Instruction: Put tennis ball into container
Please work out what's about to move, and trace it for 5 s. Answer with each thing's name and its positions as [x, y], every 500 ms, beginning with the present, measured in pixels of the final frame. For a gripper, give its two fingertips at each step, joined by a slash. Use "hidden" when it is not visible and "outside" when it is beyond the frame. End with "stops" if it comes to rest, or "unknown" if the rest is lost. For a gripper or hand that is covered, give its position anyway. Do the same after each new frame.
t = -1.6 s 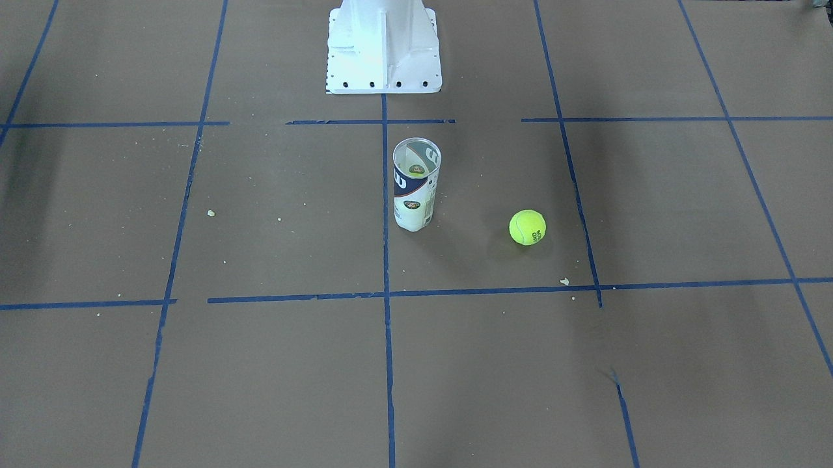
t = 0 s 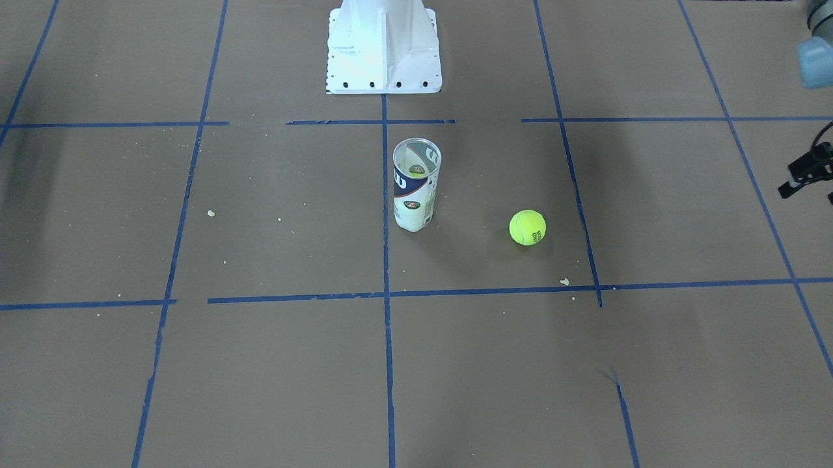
yellow tennis ball: [527, 227] [527, 227] [527, 227] [527, 227] [527, 227] [527, 227] [527, 227] [526, 227] [501, 202] [464, 163] [431, 130]
robot's left gripper: [825, 201]/[779, 195] [675, 216]/[634, 217] [587, 215]/[550, 228] [557, 214]/[520, 229] [547, 216]/[511, 231] [543, 218]/[506, 233] [542, 226]/[506, 241] [538, 230]/[508, 242] [539, 198]/[510, 210] [479, 143]/[451, 157] [440, 134]/[411, 149]

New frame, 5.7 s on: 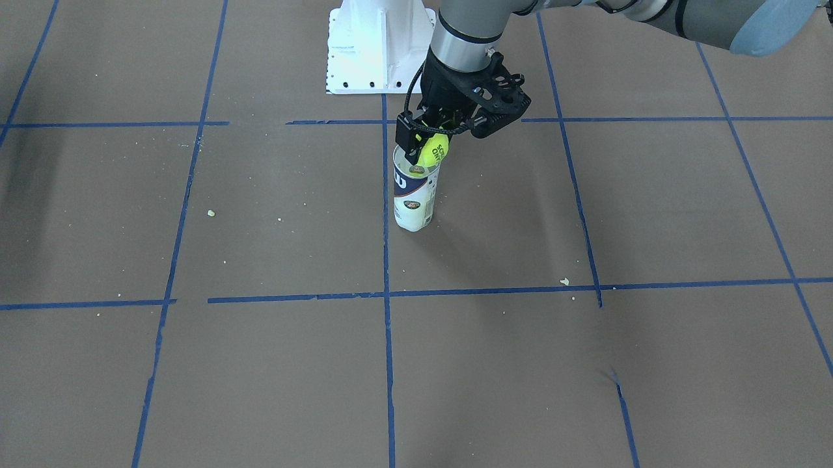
yellow tennis ball: [431, 147] [422, 158] [415, 166] stops
robot's left gripper: [440, 148]/[411, 164] [441, 148]/[409, 166] [452, 144]/[410, 165] [585, 187]/[535, 199] outside/[777, 198] outside outside outside outside outside outside

